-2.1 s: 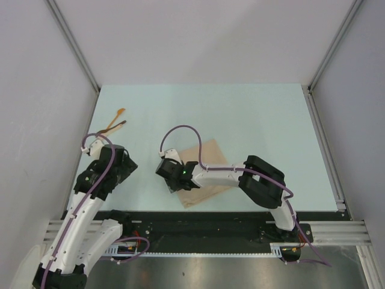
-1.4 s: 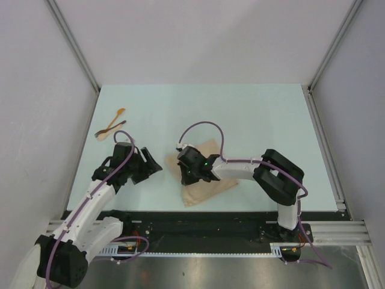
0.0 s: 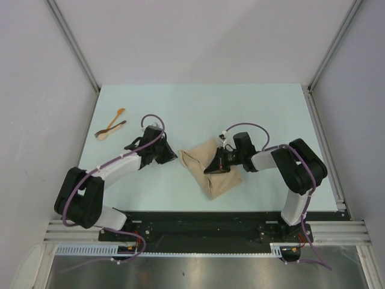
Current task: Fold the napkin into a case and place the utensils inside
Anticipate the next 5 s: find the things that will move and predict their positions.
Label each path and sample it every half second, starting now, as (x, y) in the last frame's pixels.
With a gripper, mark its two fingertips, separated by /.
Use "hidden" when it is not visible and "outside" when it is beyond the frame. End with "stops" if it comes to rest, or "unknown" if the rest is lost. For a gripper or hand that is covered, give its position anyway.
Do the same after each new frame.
robot's left gripper: (175, 158)/(176, 157) (183, 155)/(184, 155) (186, 155)/(187, 154) (193, 152)/(197, 150) (194, 154)/(199, 152) (194, 153)/(198, 152) (194, 153)/(198, 152) (193, 152)/(197, 151) (195, 153)/(197, 152) (198, 153)/(200, 152) (194, 151)/(196, 151)
robot's right gripper: (205, 172)/(205, 172) (207, 174)/(207, 174) (207, 169)/(214, 170) (213, 183)/(225, 183) (211, 190)/(224, 190) (209, 192)/(222, 191) (213, 193)/(218, 192) (221, 186)/(221, 186) (222, 182)/(222, 182) (223, 182)/(223, 182) (226, 183)/(226, 183)

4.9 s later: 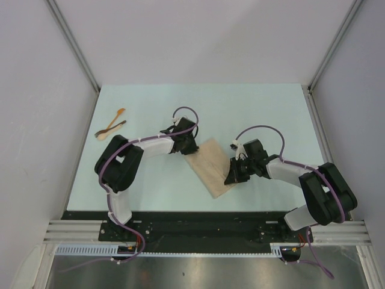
robot's left gripper: (195, 151)/(196, 151) (193, 151)/(194, 150) (194, 150)/(196, 149) (194, 151)/(196, 151) (195, 147)/(198, 146) (208, 162)/(210, 161) (209, 169)/(211, 169) (209, 169)/(210, 169) (210, 169)/(210, 169) (209, 170)/(210, 169) (207, 174)/(208, 173)
robot's right gripper: (226, 183)/(226, 183) (227, 182)/(228, 182) (216, 172)/(223, 171) (213, 192)/(214, 192) (215, 185)/(221, 185) (227, 151)/(239, 150) (225, 157)/(233, 157) (222, 159)/(227, 159) (221, 161)/(221, 161) (213, 165)/(213, 165) (217, 167)/(217, 167)

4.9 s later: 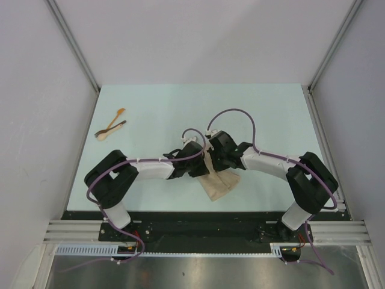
robot's left gripper: (208, 172)/(209, 172) (206, 172)/(207, 171) (207, 169)/(208, 168) (200, 169)/(201, 168) (206, 171)/(208, 171) (227, 182)/(234, 184) (234, 184)/(242, 188) (235, 184)/(242, 187) (232, 187)/(232, 187) (228, 184)/(236, 187) (231, 182)/(241, 186)
robot's right gripper: (215, 167)/(215, 167) (218, 166)/(218, 166) (211, 171)/(211, 171) (212, 169)/(212, 169) (226, 163)/(242, 162) (250, 170)/(264, 179) (268, 167)/(280, 181) (265, 167)/(276, 180) (253, 166)/(263, 177) (245, 166)/(256, 174) (250, 165)/(260, 174)

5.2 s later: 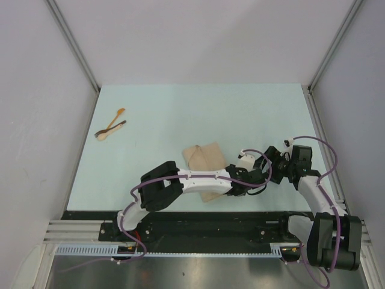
beige cloth napkin: (210, 172) (209, 172) (206, 172) (203, 173) (202, 173) (201, 173) (200, 173) (198, 174) (195, 174) stops
robot's left gripper: (230, 183)/(239, 186) (233, 184)/(233, 184) (229, 184)/(229, 184) (224, 185)/(224, 185) (221, 185)/(221, 185) (221, 188)/(221, 188) (219, 189)/(219, 189) (206, 192)/(206, 192) (197, 194)/(197, 194) (187, 196)/(192, 196) (178, 169)/(178, 169)
robot's right gripper: (250, 165)/(261, 174) (249, 166)/(260, 175) (234, 166)/(243, 174) (217, 167)/(226, 174) (213, 155)/(218, 159) (217, 152)/(217, 152) (215, 150)/(215, 150) (205, 151)/(205, 151) (196, 154)/(196, 154) (192, 154)/(192, 154) (192, 153)/(192, 153)

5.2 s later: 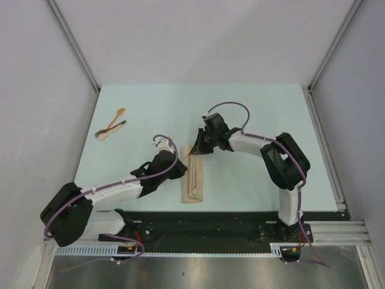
robot's left gripper: (186, 167)/(186, 167) (190, 171)/(190, 171) (190, 171)/(190, 171) (181, 168)/(182, 168) (182, 168)/(189, 165) (184, 170)/(186, 170) (183, 170)/(184, 169) (173, 163)/(181, 160) (176, 154)/(183, 151) (178, 154)/(184, 151) (178, 159)/(184, 157)
robot's right gripper: (191, 153)/(191, 153) (190, 153)/(190, 153) (184, 153)/(184, 153) (183, 156)/(183, 156) (183, 157)/(183, 157) (181, 156)/(183, 157) (181, 155)/(186, 157) (183, 151)/(188, 153) (185, 150)/(188, 151) (184, 147)/(187, 148) (180, 149)/(185, 151)

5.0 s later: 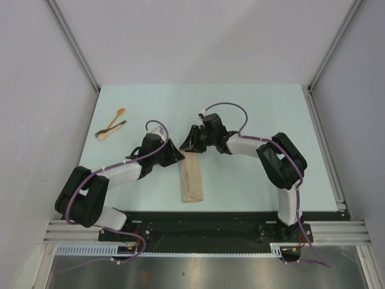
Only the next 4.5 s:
robot's left gripper: (178, 159)/(184, 157) (178, 159)/(183, 157) (174, 149)/(175, 149) (177, 149)/(177, 149) (179, 150)/(180, 150) (180, 150)/(180, 150) (178, 149)/(179, 148) (181, 148)/(185, 147) (183, 153)/(187, 153) (184, 152)/(188, 153)
robot's right gripper: (181, 149)/(185, 150) (181, 151)/(186, 152) (182, 150)/(187, 151) (182, 149)/(187, 151) (181, 149)/(187, 151) (181, 149)/(184, 150) (185, 151)/(185, 151) (191, 151)/(191, 151) (195, 152)/(195, 152) (196, 151)/(196, 151)

